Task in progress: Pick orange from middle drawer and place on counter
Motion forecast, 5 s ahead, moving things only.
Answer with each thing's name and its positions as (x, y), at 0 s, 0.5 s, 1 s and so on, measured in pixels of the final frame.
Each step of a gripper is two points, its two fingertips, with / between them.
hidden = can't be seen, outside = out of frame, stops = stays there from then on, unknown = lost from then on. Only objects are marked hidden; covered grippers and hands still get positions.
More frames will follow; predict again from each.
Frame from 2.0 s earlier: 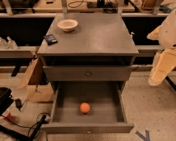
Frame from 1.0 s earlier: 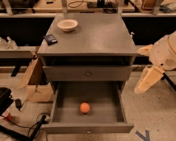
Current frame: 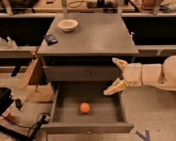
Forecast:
robot gripper: (112, 59)/(105, 93) (112, 59)/(104, 94) (107, 70)/(100, 104) (100, 87)/(93, 118) (94, 96)/(88, 125) (92, 97)/(85, 123) (92, 96)/(86, 119) (92, 95)/(84, 116) (89, 96)/(80, 116) (86, 99)/(79, 117) (85, 100)/(79, 115)

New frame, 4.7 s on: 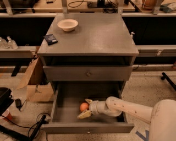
orange: (85, 108) (85, 106) (86, 104) (92, 85) (99, 65) (103, 47) (102, 33) (101, 24) (100, 31) (99, 34) (98, 36)
robot gripper: (85, 99)/(78, 117) (85, 100)/(80, 113) (84, 100)/(82, 109) (90, 80)/(88, 88) (95, 61)/(94, 67) (98, 44)/(98, 48) (97, 31)/(96, 35) (95, 22)/(95, 25) (94, 29)/(93, 33) (93, 33)/(93, 37) (93, 35)/(92, 39)

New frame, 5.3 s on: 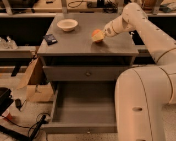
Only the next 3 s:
robot gripper: (92, 35)/(92, 39) (92, 34)/(91, 41) (93, 31)/(90, 41) (96, 27)/(92, 39) (103, 22)/(101, 32) (116, 15)/(115, 25) (142, 5)/(141, 16)

